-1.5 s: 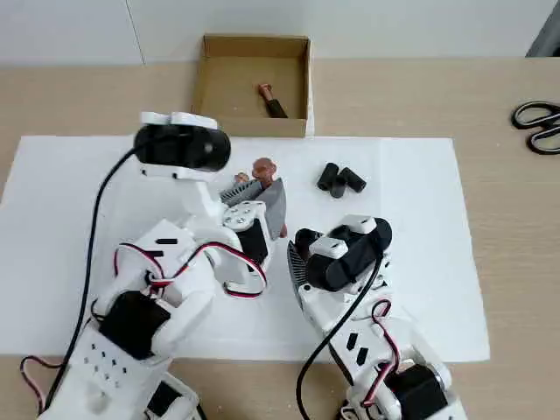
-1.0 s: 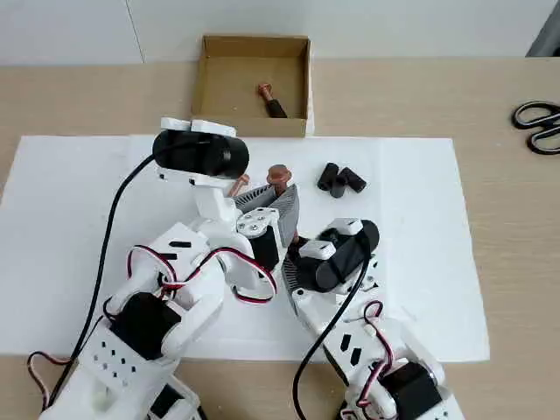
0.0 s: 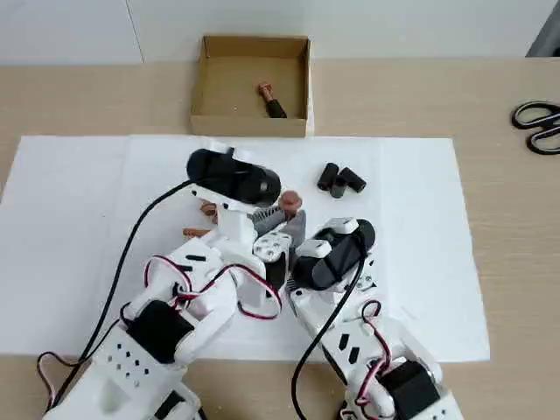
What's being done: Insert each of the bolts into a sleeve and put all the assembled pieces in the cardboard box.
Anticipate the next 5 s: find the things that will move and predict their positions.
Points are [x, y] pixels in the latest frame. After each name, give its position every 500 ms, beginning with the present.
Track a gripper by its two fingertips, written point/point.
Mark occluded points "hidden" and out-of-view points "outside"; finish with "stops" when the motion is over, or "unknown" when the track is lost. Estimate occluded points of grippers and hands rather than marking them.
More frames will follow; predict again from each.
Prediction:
copper bolt: [291, 211] [304, 213] [317, 215] [325, 216] hidden hidden hidden [270, 96] stops
black sleeve: hidden hidden hidden [326, 230] hidden hidden hidden [258, 107] stops
left gripper: [283, 211]/[303, 211] [223, 213]/[259, 217] [162, 214]/[215, 222] [121, 219]/[185, 228] [112, 228]/[177, 235] [103, 236]/[169, 241] [101, 238]/[167, 242] [101, 238]/[167, 242] [105, 241]/[169, 245] [110, 245]/[172, 250] [113, 247]/[174, 252]
right gripper: [287, 254]/[308, 242] [296, 241]/[318, 232] [306, 228]/[329, 222] [303, 200]/[327, 195] [283, 150]/[305, 145] [263, 100]/[284, 95] [273, 92]/[295, 87] [291, 94]/[314, 90] [309, 119]/[333, 116] [326, 160]/[351, 158] [331, 179]/[357, 178]

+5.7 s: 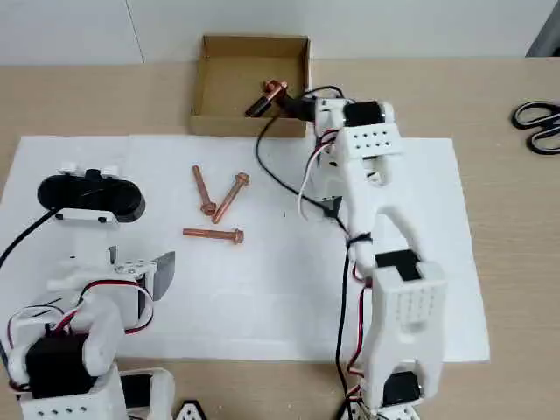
copper bolt: [230, 198] [230, 198] [230, 198] [230, 198] [230, 198] [230, 198] [230, 198] [230, 198] [232, 195] [231, 176] [213, 114]
copper bolt: [203, 191] [203, 191] [203, 191] [203, 191] [203, 191] [203, 191] [203, 191] [203, 191] [202, 191] [191, 191] [179, 191]
left gripper: [114, 247]/[174, 252] [114, 247]/[174, 252] [114, 247]/[174, 252] [114, 247]/[174, 252] [114, 245]/[174, 250] [128, 226]/[182, 234] [192, 181]/[225, 196] [212, 171]/[243, 183] [223, 176]/[247, 186] [227, 166]/[243, 172] [206, 109]/[226, 113]
right gripper: [324, 181]/[347, 178] [306, 171]/[333, 165] [304, 184]/[331, 177] [316, 186]/[339, 181] [327, 182]/[344, 180] [326, 168]/[343, 166] [317, 166]/[334, 163] [317, 166]/[334, 163] [317, 166]/[334, 163] [316, 163]/[334, 159] [309, 155]/[329, 150]

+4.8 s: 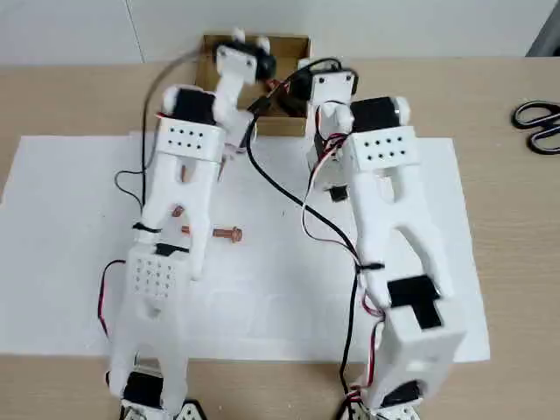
copper bolt: [227, 154] [192, 54] [185, 149] [206, 187] [244, 187] [276, 189] [281, 201] [286, 212] [288, 228] [288, 231] [314, 178]
black sleeve: hidden hidden hidden hidden hidden [294, 238] [293, 237] [292, 235] [291, 239] [290, 240] [315, 190]
left gripper: [222, 143]/[238, 149] [181, 60]/[208, 60] [173, 146]/[200, 147] [193, 181]/[219, 182] [232, 181]/[257, 182] [264, 185]/[289, 186] [273, 204]/[294, 208] [281, 224]/[298, 230] [278, 230]/[297, 240] [207, 214]/[251, 230] [107, 214]/[154, 210]
right gripper: [315, 157]/[333, 154] [300, 152]/[322, 144] [306, 182]/[329, 173] [301, 207]/[325, 196] [290, 228]/[313, 215] [281, 244]/[304, 230] [280, 242]/[303, 228] [279, 241]/[303, 227] [278, 239]/[302, 225] [276, 237]/[302, 224] [302, 187]/[326, 178]

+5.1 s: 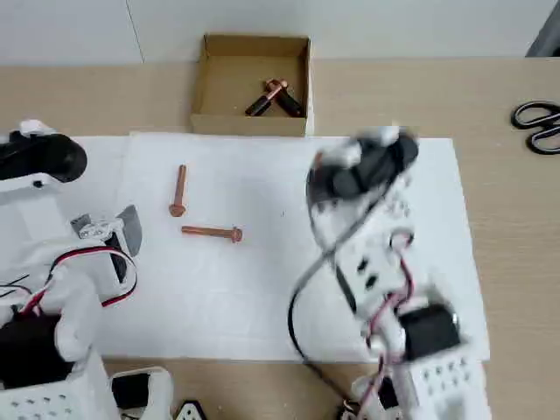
copper bolt: [321, 165] hidden hidden hidden [272, 98] stops
black sleeve: [321, 178] hidden hidden hidden hidden [280, 108] stops
left gripper: [86, 215]/[133, 206] [90, 228]/[136, 218] [92, 231]/[137, 221] [92, 231]/[137, 221] [94, 233]/[139, 225] [99, 237]/[143, 231] stops
right gripper: [309, 175]/[332, 166] [277, 64]/[296, 59] [263, 82]/[280, 77] [264, 94]/[285, 87] [288, 83]/[312, 79] [328, 95]/[353, 94] [341, 142]/[366, 139] [338, 163]/[363, 155] [335, 184]/[360, 171] [340, 185]/[358, 173] [348, 176]/[364, 166]

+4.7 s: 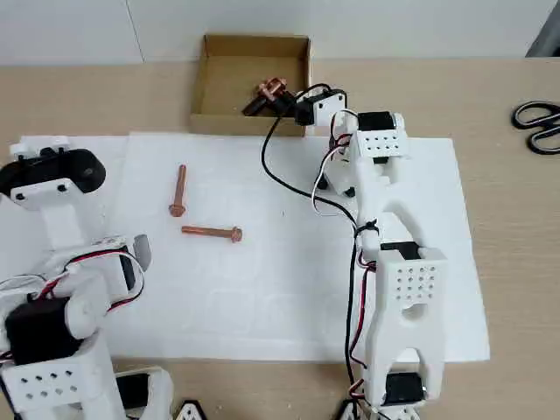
left gripper: [101, 239]/[144, 234] [101, 239]/[144, 234] [101, 239]/[144, 234] [101, 239]/[144, 234] [101, 239]/[144, 234] [101, 239]/[144, 234] [101, 239]/[144, 234] [101, 239]/[144, 234] [101, 239]/[144, 234] [105, 238]/[147, 237] [145, 224]/[170, 238]
right gripper: [342, 186]/[357, 173] [353, 170]/[368, 162] [324, 190]/[342, 182] [317, 210]/[335, 203] [315, 212]/[333, 205] [314, 211]/[333, 204] [314, 211]/[333, 203] [310, 211]/[332, 203] [311, 210]/[331, 202] [311, 191]/[329, 184] [326, 181]/[344, 175]

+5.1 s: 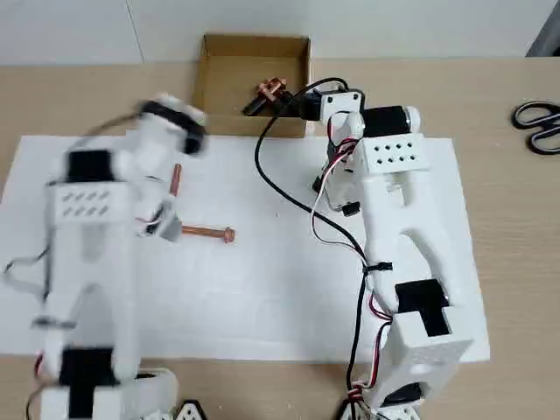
copper bolt: [206, 232] [206, 232] [206, 232] [207, 228] [201, 220] [198, 211] [195, 201] stops
left gripper: [154, 220]/[175, 238] [198, 221]/[203, 249] [212, 224]/[215, 249] [214, 223]/[216, 235] [211, 214]/[215, 227] [204, 203]/[212, 216] [200, 191]/[211, 204] stops
right gripper: [330, 180]/[347, 174] [330, 183]/[347, 177] [330, 183]/[347, 177] [330, 183]/[347, 177] [330, 183]/[347, 177] [330, 183]/[347, 177] [330, 183]/[347, 177] [330, 183]/[347, 177] [329, 193]/[347, 187] stops

